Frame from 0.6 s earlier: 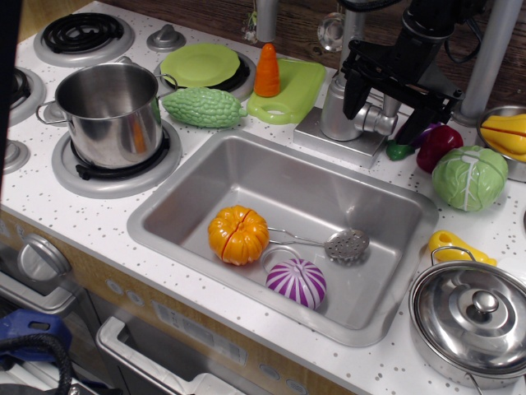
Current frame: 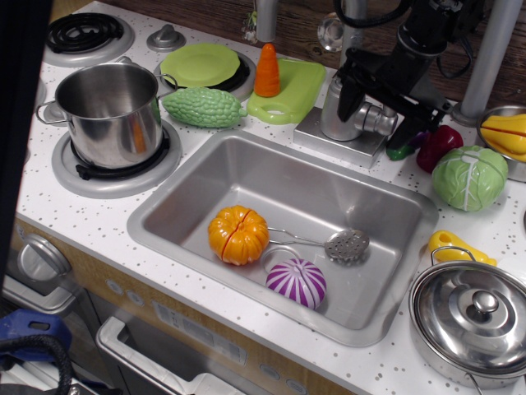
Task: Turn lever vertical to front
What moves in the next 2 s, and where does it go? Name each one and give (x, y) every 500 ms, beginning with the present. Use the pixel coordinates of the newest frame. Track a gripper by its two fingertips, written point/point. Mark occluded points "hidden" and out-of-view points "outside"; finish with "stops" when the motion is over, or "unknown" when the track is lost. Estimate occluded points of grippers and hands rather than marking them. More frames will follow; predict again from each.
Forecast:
silver faucet lever: (392, 100) (392, 100) (392, 100) (390, 105) (379, 130)
black gripper: (343, 119)/(393, 148) (363, 91)/(408, 120) (382, 78)/(417, 100) (378, 88)/(407, 105) (362, 128)/(390, 145)

